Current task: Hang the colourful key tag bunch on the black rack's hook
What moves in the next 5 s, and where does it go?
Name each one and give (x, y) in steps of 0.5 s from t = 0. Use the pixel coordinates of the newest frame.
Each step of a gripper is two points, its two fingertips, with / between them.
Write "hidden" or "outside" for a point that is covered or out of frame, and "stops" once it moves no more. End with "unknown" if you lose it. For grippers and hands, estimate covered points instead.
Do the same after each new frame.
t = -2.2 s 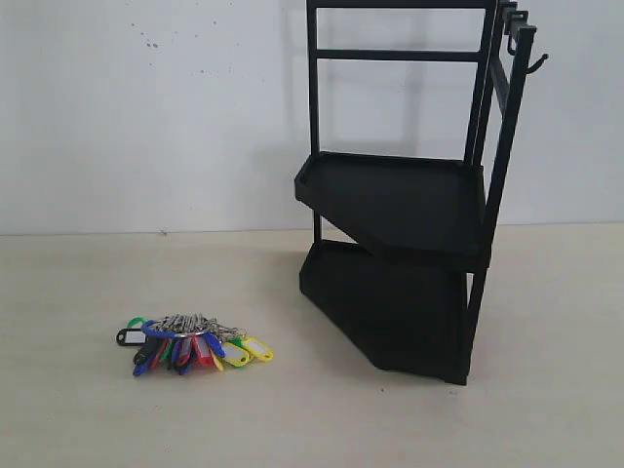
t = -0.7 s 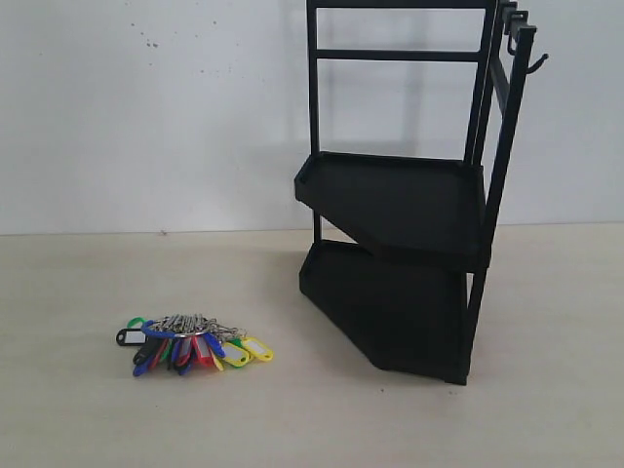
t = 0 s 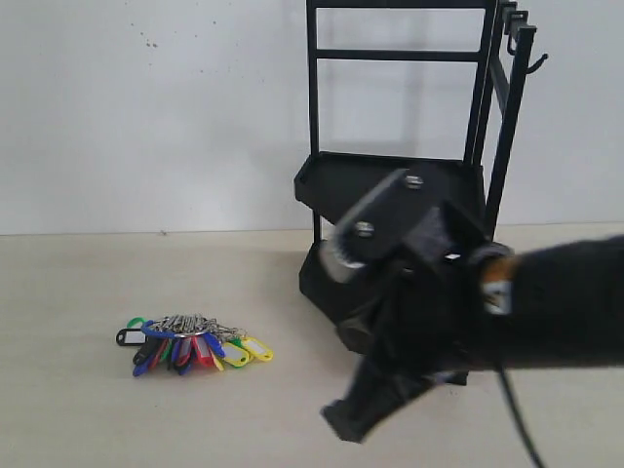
colourful key tag bunch: (192, 343) (192, 343) (192, 343) (192, 343) (192, 343) (193, 344) (195, 347) (192, 299) (218, 236) (301, 256) (309, 271)
robot's right gripper: (429, 328)/(429, 328) (261, 335)/(262, 335) (196, 303)/(197, 303) (201, 315)/(210, 299) (216, 322)/(236, 288) (217, 332)/(238, 299) (224, 319)/(226, 316) (218, 231)/(220, 229) (256, 174)/(259, 172) (316, 118)/(319, 116) (460, 168)/(464, 166)

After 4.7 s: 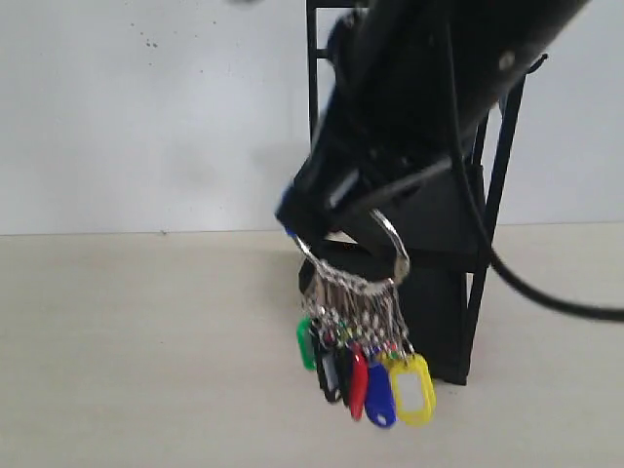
colourful key tag bunch: (363, 312) (273, 244) (439, 204) (560, 208) (613, 278) (603, 205) (614, 164) (536, 148) (544, 127) (533, 141) (518, 156)
robot's right gripper: (362, 173)/(365, 171) (376, 155)/(379, 153) (452, 118)/(455, 116) outside outside outside outside outside (621, 72)/outside (607, 67)/(610, 67) (596, 98)/(601, 97)

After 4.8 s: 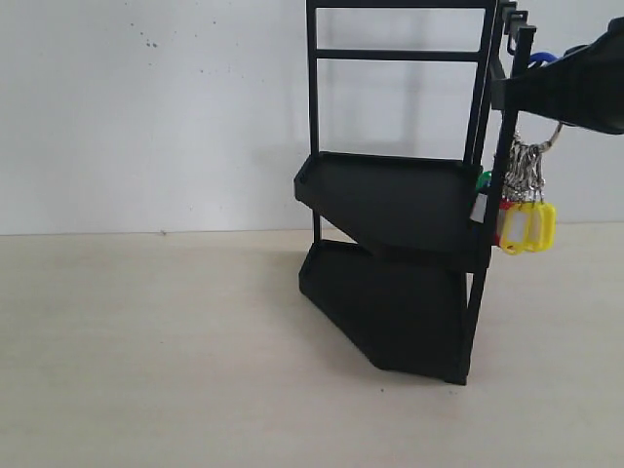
colourful key tag bunch: (522, 156) (513, 156) (505, 156) (500, 157) stops
robot's right gripper: (603, 97)/(606, 97) (570, 96)/outside outside outside stops

